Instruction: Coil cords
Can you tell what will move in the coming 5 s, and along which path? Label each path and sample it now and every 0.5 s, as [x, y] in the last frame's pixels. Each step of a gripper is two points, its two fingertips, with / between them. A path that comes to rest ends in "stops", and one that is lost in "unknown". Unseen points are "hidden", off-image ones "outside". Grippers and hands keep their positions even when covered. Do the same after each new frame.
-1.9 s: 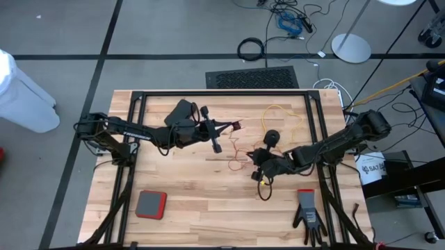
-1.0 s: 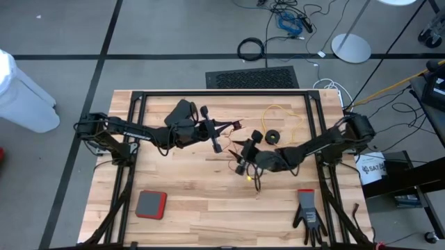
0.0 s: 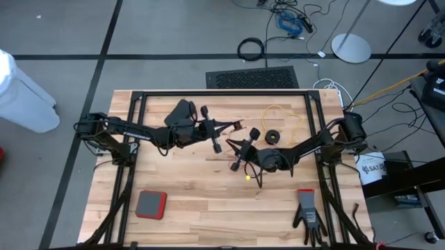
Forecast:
black spool for red wire: [238, 126] [233, 122] [234, 121] [231, 118] [232, 125] [231, 128] [229, 131] [228, 135] [222, 135] [226, 132] [229, 132]
robot's left gripper: [232, 123]/[232, 123] [227, 118]/[227, 118] [230, 118]/[230, 118] [227, 115]/[227, 115] [229, 122]/[229, 122] [227, 125]/[227, 125] [226, 127]/[226, 127] [225, 132]/[225, 132] [219, 132]/[219, 132] [222, 129]/[222, 129] [225, 129]/[225, 129]
robot's right gripper: [227, 140]/[227, 139] [241, 134]/[241, 134] [238, 143]/[238, 143] [232, 156]/[232, 156] [255, 138]/[255, 138] [263, 138]/[263, 138] [265, 143]/[265, 143] [264, 147]/[265, 146] [254, 163]/[256, 156] [244, 161]/[246, 154] [235, 153]/[238, 146]

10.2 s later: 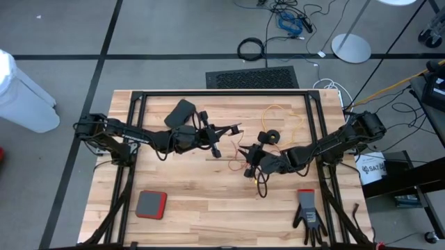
robot's left gripper: [230, 127]/[230, 127] [231, 127]/[231, 127] [231, 127]/[231, 127] [231, 128]/[231, 128] [231, 128]/[231, 128] [231, 128]/[231, 128] [231, 128]/[231, 128] [231, 127]/[231, 127] [232, 126]/[232, 126] [233, 128]/[233, 128] [235, 134]/[235, 134]
robot's right gripper: [239, 149]/[240, 147] [238, 147]/[240, 142] [235, 147]/[236, 144] [238, 147]/[239, 144] [238, 145]/[238, 145] [235, 144]/[235, 144] [227, 141]/[227, 141] [226, 137]/[226, 137] [230, 133]/[230, 133] [229, 133]/[229, 133] [230, 137]/[230, 137]

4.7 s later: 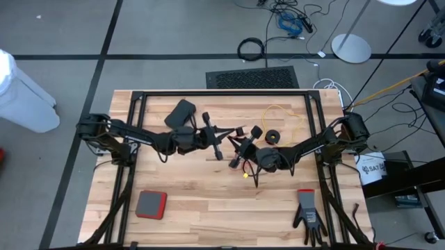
black spool for red wire: [240, 132] [241, 135] [243, 139] [238, 138] [233, 140] [226, 143] [225, 144] [226, 145] [225, 146] [222, 146] [222, 138]
robot's left gripper: [235, 131]/[235, 131] [236, 135]/[236, 135] [236, 137]/[236, 137] [232, 136]/[232, 136] [228, 136]/[228, 136] [221, 139]/[221, 139] [220, 139]/[220, 139] [220, 140]/[220, 140] [220, 140]/[220, 140] [217, 143]/[217, 143] [219, 137]/[219, 137]
robot's right gripper: [228, 134]/[228, 134] [233, 137]/[233, 137] [241, 133]/[241, 133] [244, 133]/[244, 133] [238, 135]/[239, 134] [235, 146]/[235, 145] [233, 148]/[234, 147] [232, 146]/[233, 144] [231, 145]/[231, 143] [233, 145]/[233, 145] [227, 148]/[227, 148]

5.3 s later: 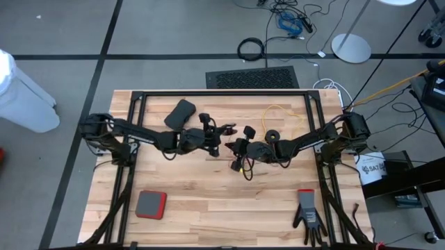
black spool for red wire: [229, 129] [237, 125] [242, 123] [243, 125] [240, 126] [236, 127] [233, 128] [232, 131] [232, 133] [224, 137] [222, 132]
robot's left gripper: [226, 128]/[226, 128] [232, 123]/[232, 123] [236, 122]/[236, 122] [238, 123]/[238, 123] [237, 126]/[237, 126] [231, 123]/[231, 123] [227, 123]/[227, 123] [227, 125]/[227, 125] [226, 127]/[226, 127] [220, 136]/[220, 136] [217, 128]/[217, 128]
robot's right gripper: [226, 145]/[226, 145] [229, 133]/[229, 133] [234, 130]/[234, 130] [235, 134]/[236, 133] [236, 138]/[237, 136] [235, 139]/[236, 137] [234, 142]/[235, 140] [237, 142]/[237, 140] [239, 140]/[239, 140] stops

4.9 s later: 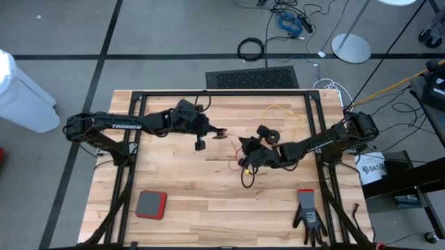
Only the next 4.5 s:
black spool for red wire: [220, 134] [228, 126] [235, 122] [238, 122] [241, 122] [239, 130] [235, 138] [230, 143] [229, 141] [231, 134]
robot's left gripper: [217, 129]/[217, 129] [224, 123]/[224, 123] [231, 119]/[231, 119] [234, 117]/[234, 117] [234, 118]/[234, 118] [234, 125]/[234, 125] [232, 131]/[232, 131] [227, 138]/[227, 138] [226, 135]/[226, 135] [228, 131]/[228, 131]
robot's right gripper: [240, 138]/[240, 138] [233, 136]/[233, 136] [229, 132]/[229, 132] [233, 128]/[233, 128] [238, 131]/[239, 131] [240, 133]/[241, 132] [243, 139]/[244, 138] [245, 141]/[246, 140] [243, 139]/[243, 139] [239, 137]/[239, 137]

